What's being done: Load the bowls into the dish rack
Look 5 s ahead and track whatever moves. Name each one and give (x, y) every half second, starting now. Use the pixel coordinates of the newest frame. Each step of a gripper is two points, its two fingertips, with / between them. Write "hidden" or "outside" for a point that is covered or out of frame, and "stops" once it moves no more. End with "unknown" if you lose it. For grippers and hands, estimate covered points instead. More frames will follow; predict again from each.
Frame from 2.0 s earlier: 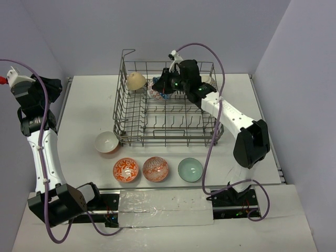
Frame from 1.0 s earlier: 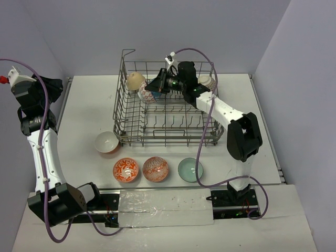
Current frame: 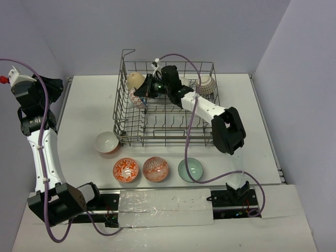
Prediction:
red-patterned bowl with blue interior: (138, 98) (138, 99) (137, 99) (135, 98) (133, 99) (132, 100) (133, 102) (133, 103) stops

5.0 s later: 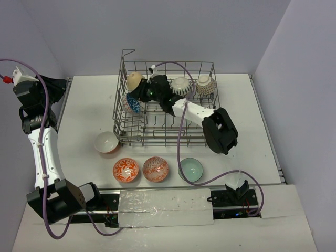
red-patterned bowl with blue interior: (131, 103) (131, 104) (131, 104) (131, 104) (131, 104) (132, 104) (134, 104) stops
robot's right gripper: (129, 94)/(131, 95) (126, 97)/(128, 97) (124, 98)/(126, 98) (124, 100)/(125, 100) (125, 100)/(126, 100) (131, 100)/(131, 100) (135, 100)/(135, 100) (139, 102)/(139, 102) (141, 103)/(141, 103) (142, 103)/(142, 103) (150, 103)/(152, 103)

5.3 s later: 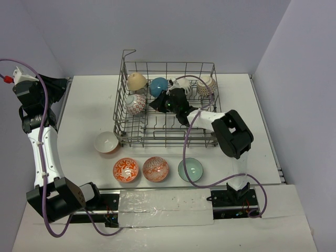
robot's left gripper: (62, 84)/(65, 80) (62, 84)/(65, 80) (60, 85)/(62, 81) (55, 87)/(57, 82) (51, 89)/(53, 84) (48, 90)/(50, 85) (48, 90)/(51, 85) (49, 89)/(51, 85) (50, 89)/(52, 84) stops
robot's right gripper: (150, 103)/(152, 104) (145, 93)/(147, 92) (126, 125)/(128, 121) (118, 145)/(120, 140) (110, 151)/(112, 146) (106, 153)/(107, 148) (106, 156)/(107, 152) (105, 157)/(106, 153) (105, 156)/(107, 151) (107, 153)/(108, 149) (106, 150)/(107, 148)

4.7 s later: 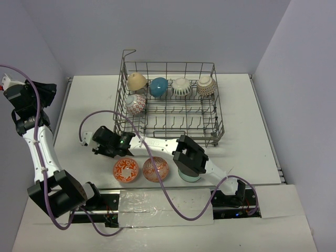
orange bowl with white interior: hidden hidden hidden hidden hidden hidden (103, 143) (101, 140) (100, 132) (103, 123) (110, 113)
robot's right gripper: (107, 152)/(108, 149) (105, 149)/(105, 148) (104, 149)/(104, 148) (106, 153)/(107, 153) (107, 155)/(107, 154) (105, 155)/(105, 155) (98, 151)/(98, 150) (98, 151)/(99, 150) (98, 142)/(98, 141) (100, 129)/(100, 128) (107, 121)/(107, 121)

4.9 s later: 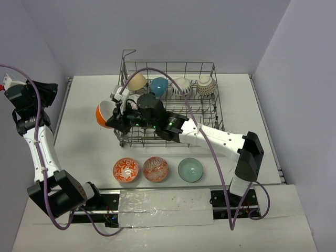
orange bowl with white interior: (108, 114) (121, 107) (133, 100) (141, 97) (148, 95) (145, 97) (143, 102) (143, 107) (142, 107) (139, 107) (139, 107)
robot's right gripper: (106, 123)/(106, 122) (116, 116)/(117, 115) (132, 104)/(132, 103) (139, 101)/(140, 100) (147, 96)/(148, 95) (147, 96)/(147, 96) (145, 100)/(145, 100) (143, 101)/(144, 101) (141, 103)/(142, 104) (138, 102)/(139, 103) (137, 103)/(138, 103)

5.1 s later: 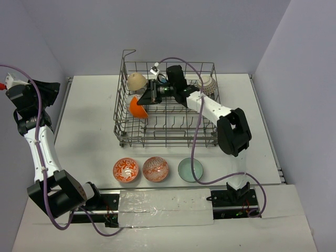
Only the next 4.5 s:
orange bowl with white interior: (139, 107) (135, 113) (131, 118) (131, 121) (135, 118) (138, 117) (136, 116) (131, 115) (129, 119) (128, 122)
robot's right gripper: (137, 104)/(137, 104) (132, 109)/(133, 109) (128, 113)/(129, 113) (130, 116)/(130, 116) (133, 113)/(133, 113) (137, 114)/(138, 114) (135, 112)/(135, 112) (129, 112)/(130, 113) (127, 117)/(127, 117) (127, 118)/(127, 118)

